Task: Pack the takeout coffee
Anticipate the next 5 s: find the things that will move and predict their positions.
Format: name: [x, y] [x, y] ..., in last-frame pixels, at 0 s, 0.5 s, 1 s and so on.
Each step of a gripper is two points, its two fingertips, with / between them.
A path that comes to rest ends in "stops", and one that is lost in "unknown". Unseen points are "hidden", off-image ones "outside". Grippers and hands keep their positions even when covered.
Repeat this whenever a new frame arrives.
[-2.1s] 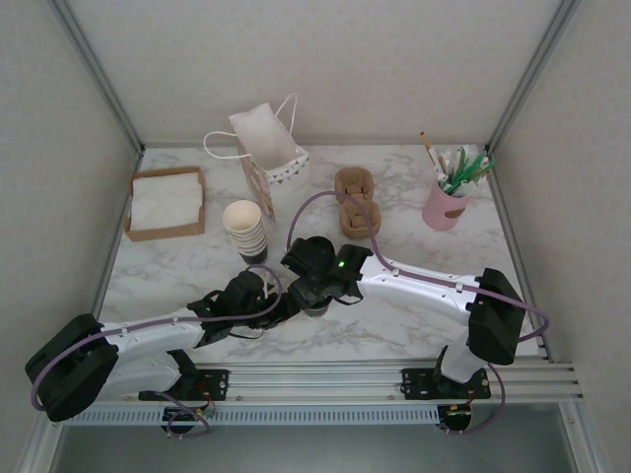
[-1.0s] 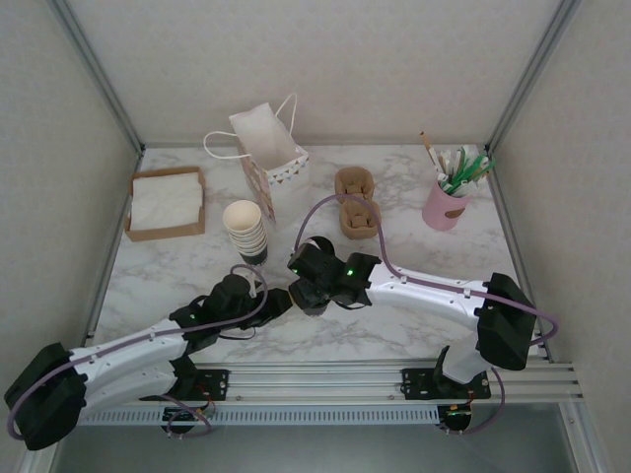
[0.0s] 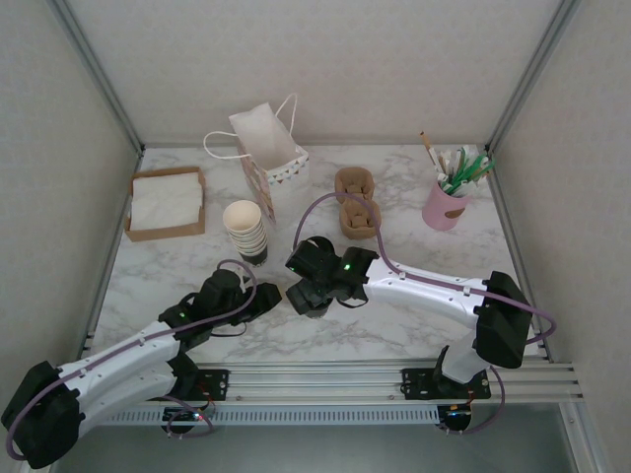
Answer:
robot's left gripper: [270, 300]/[280, 293] [273, 291]/[283, 285] [282, 287]/[289, 283] [286, 291]/[292, 287] [291, 294]/[297, 291] [293, 303]/[299, 300] [288, 303]/[295, 299] [284, 292]/[292, 288] [287, 292]/[294, 287] stops
robot's right gripper: [300, 297]/[331, 277] [302, 292]/[334, 273] [343, 285]/[343, 285] [336, 290]/[336, 290] [334, 288]/[334, 288] [330, 278]/[330, 278] [330, 279]/[330, 279] [333, 282]/[333, 282] [329, 291]/[329, 291] stops

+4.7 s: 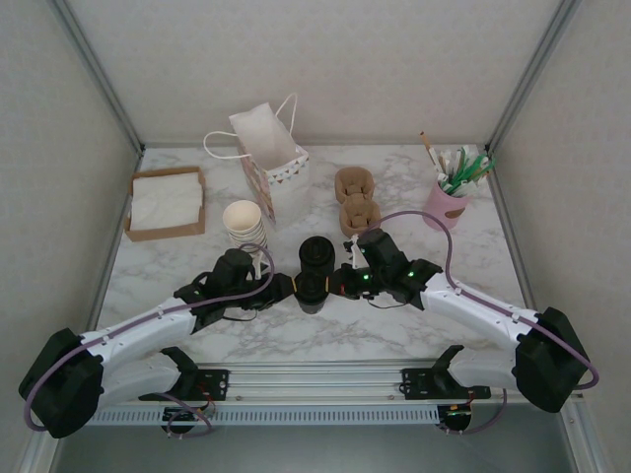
robot's right gripper: [326, 288]/[326, 288] [327, 286]/[327, 286] [327, 283]/[328, 283] [330, 280]/[332, 280] [334, 279]/[335, 280] [331, 280]/[332, 280] [323, 273]/[324, 273] [323, 273]/[324, 273] [331, 271]/[334, 272] [332, 291]/[332, 291] [327, 290]/[327, 290]

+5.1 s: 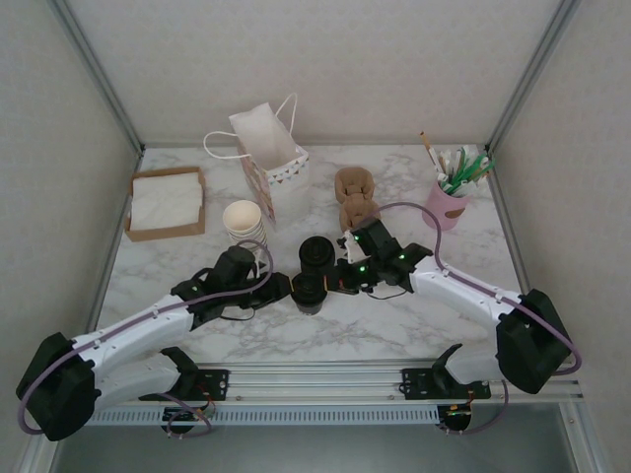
black lidded coffee cup: [309, 293] [307, 292] [306, 292] [306, 292] [305, 292] [298, 293] [283, 296] [267, 294] stops
robot's left gripper: [283, 291]/[291, 287] [281, 293]/[290, 288] [275, 288]/[288, 281] [261, 262]/[286, 248] [247, 245]/[274, 233] [248, 244]/[274, 232] [246, 245]/[272, 234] [241, 244]/[267, 232] [219, 196]/[252, 182] [216, 133]/[247, 122] [230, 137]/[253, 129]
robot's right gripper: [326, 288]/[326, 288] [324, 285]/[324, 285] [332, 283]/[336, 283] [330, 278]/[350, 280] [320, 282]/[337, 285] [307, 284]/[322, 287] [284, 289]/[300, 292] [269, 285]/[288, 287] [284, 255]/[316, 248] [326, 245]/[363, 240] [354, 256]/[391, 254]

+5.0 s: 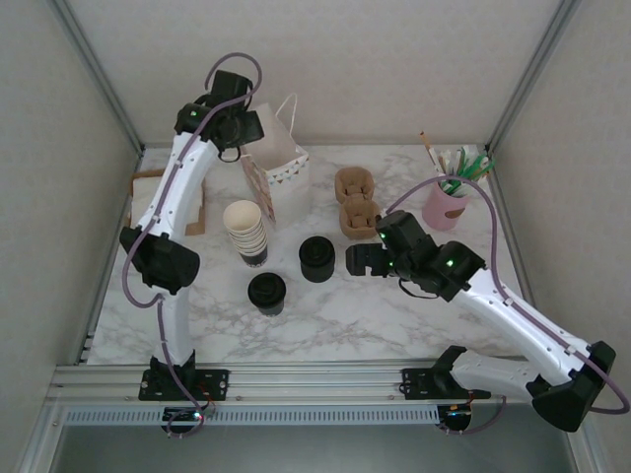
white paper bag with handles: [273, 166] [273, 166] [272, 164] [271, 150] [270, 120] [318, 134] [380, 177] [438, 231] [438, 244] [434, 241] [432, 238]
robot's left gripper: [229, 137]/[253, 129] [232, 140]/[244, 135] [237, 133]/[238, 132] [237, 119]/[237, 119] [233, 84]/[233, 83] [281, 90]/[282, 90] [347, 137]/[347, 137] [421, 194]/[421, 193] [419, 207]/[420, 207] [413, 202]/[413, 202] [409, 207]/[421, 198]
robot's right gripper: [354, 256]/[391, 254] [362, 259]/[399, 259] [365, 260]/[402, 260] [369, 260]/[407, 261] [380, 255]/[418, 260] [411, 256]/[450, 267] [458, 273]/[494, 290] [482, 283]/[518, 304] [489, 288]/[527, 309] [474, 283]/[514, 302] [460, 277]/[500, 293]

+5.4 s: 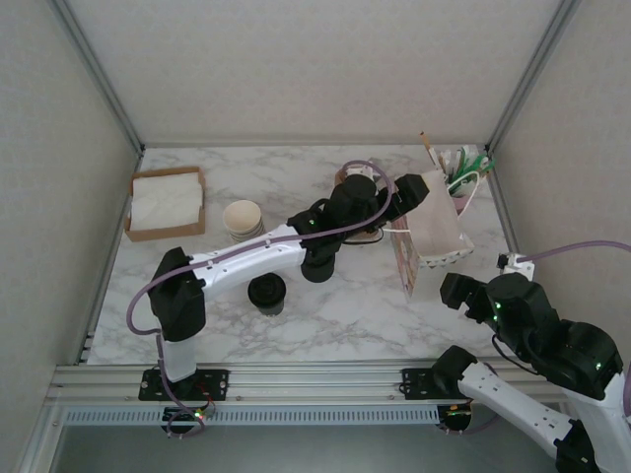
white paper bag with handles: [430, 236] [410, 239] [403, 241] [392, 243] [390, 240] [391, 238] [396, 237] [401, 236] [413, 236] [418, 236] [424, 234]
robot's left gripper: [400, 203]/[425, 185] [416, 192]/[443, 176] [405, 194]/[436, 180] [400, 202]/[431, 185] [391, 190]/[423, 173] [310, 209]/[319, 205] [336, 241]/[341, 238] [363, 248]/[368, 247] [379, 254]/[384, 253] [381, 257]/[386, 255] [389, 255]/[394, 253]
robot's right gripper: [451, 277]/[491, 290] [446, 276]/[487, 286] [426, 275]/[468, 281] [425, 276]/[466, 282] [424, 277]/[465, 283] [411, 288]/[449, 293] [396, 286]/[425, 294] [413, 280]/[444, 289] [431, 278]/[465, 291] [438, 269]/[475, 283] [436, 261]/[477, 272]

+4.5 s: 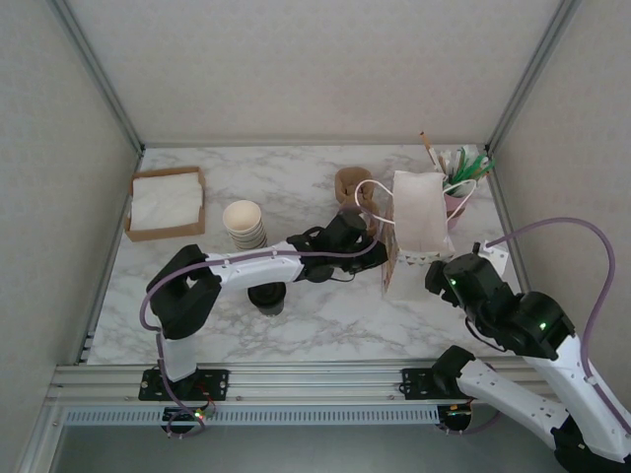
white paper bag with handles: [418, 236] [424, 234] [429, 232] [430, 232] [430, 232] [430, 232] [431, 232] [432, 231] [432, 229] [431, 223] [431, 222]
robot's left gripper: [380, 258]/[386, 255] [389, 255]/[395, 253] [398, 256]/[404, 253] [378, 248]/[397, 241] [298, 223]/[326, 212] [246, 233]/[273, 220] [236, 236]/[264, 223] [238, 236]/[267, 223] [242, 235]/[271, 222] stops
robot's right gripper: [438, 269]/[475, 283] [436, 261]/[477, 272] [428, 262]/[470, 269] [423, 251]/[465, 253] [368, 208]/[408, 205] [308, 178]/[341, 175] [325, 186]/[349, 183] [344, 185]/[365, 183] [348, 191]/[366, 189] [353, 196]/[368, 195] [351, 198]/[364, 197]

